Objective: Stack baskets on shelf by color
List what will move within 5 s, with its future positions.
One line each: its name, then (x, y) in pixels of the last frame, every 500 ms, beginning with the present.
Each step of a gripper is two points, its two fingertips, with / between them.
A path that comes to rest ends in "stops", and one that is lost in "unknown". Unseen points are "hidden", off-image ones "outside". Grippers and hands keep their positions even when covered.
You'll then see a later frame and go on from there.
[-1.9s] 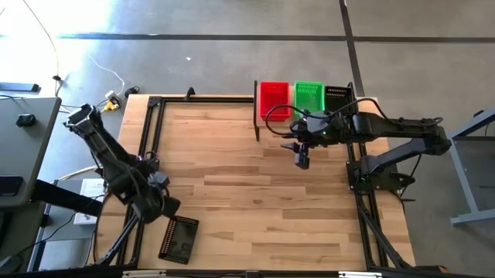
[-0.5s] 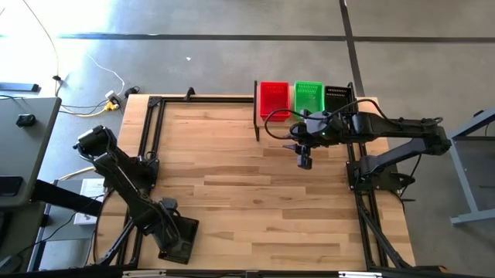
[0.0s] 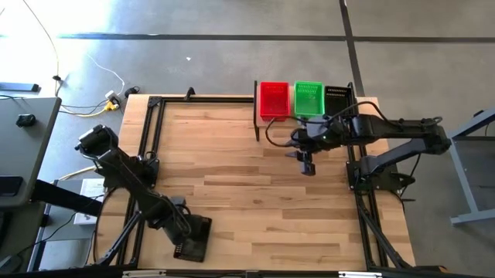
black plastic basket: (193, 238) (217, 212) (236, 189) (241, 178) (243, 176) (247, 174) (251, 172) (257, 172) (262, 171) (269, 167) (287, 149)
robot's left gripper: (183, 227)/(183, 227) (207, 206)/(207, 206) (227, 178)/(227, 178) (229, 170)/(229, 170) (231, 168)/(232, 168) (233, 168)/(233, 168) (239, 165)/(240, 165) (239, 163)/(243, 165) (238, 158)/(242, 162) (236, 145)/(239, 149) (235, 144)/(238, 148)
robot's right gripper: (284, 155)/(283, 148) (280, 176)/(278, 168) (268, 195)/(265, 188) (250, 204)/(248, 197) (246, 203)/(244, 196) (246, 199)/(245, 192) (250, 191)/(250, 190) (251, 187)/(251, 187) (257, 185)/(257, 185) (264, 189)/(264, 189) (283, 171)/(283, 171)

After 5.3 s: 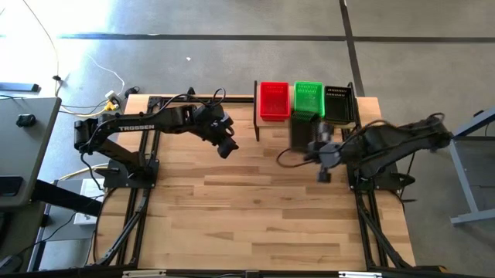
black plastic basket: (305, 132) (337, 104) (349, 96) (344, 99) (343, 99) (341, 99) (340, 100) stops
robot's left gripper: (235, 144)/(238, 148) (242, 138)/(245, 141) stops
robot's right gripper: (303, 154)/(303, 154) (337, 125)/(337, 125) (348, 118)/(348, 118) (340, 117)/(340, 117) (341, 112)/(341, 112) (341, 114)/(341, 114) (340, 116)/(340, 116) (340, 116)/(340, 116) (341, 117)/(342, 112) (345, 111)/(346, 106) (344, 112)/(346, 107)

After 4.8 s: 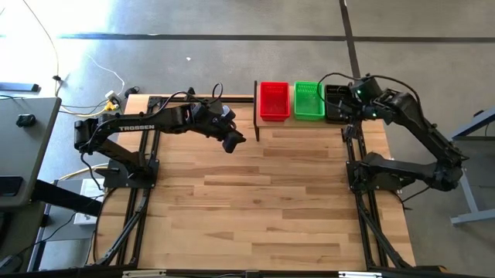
robot's left gripper: (243, 136)/(246, 140) (241, 138)/(242, 142) (221, 139)/(222, 146) (203, 153)/(202, 159) (192, 154)/(191, 161) (196, 159)/(195, 165) stops
robot's right gripper: (342, 116)/(343, 111) (343, 105)/(346, 100) (329, 101)/(332, 98) (319, 98)/(322, 95) (316, 97)/(318, 93) (338, 96)/(339, 91) (325, 124)/(326, 119) (314, 142)/(314, 138) (310, 156)/(310, 152) stops

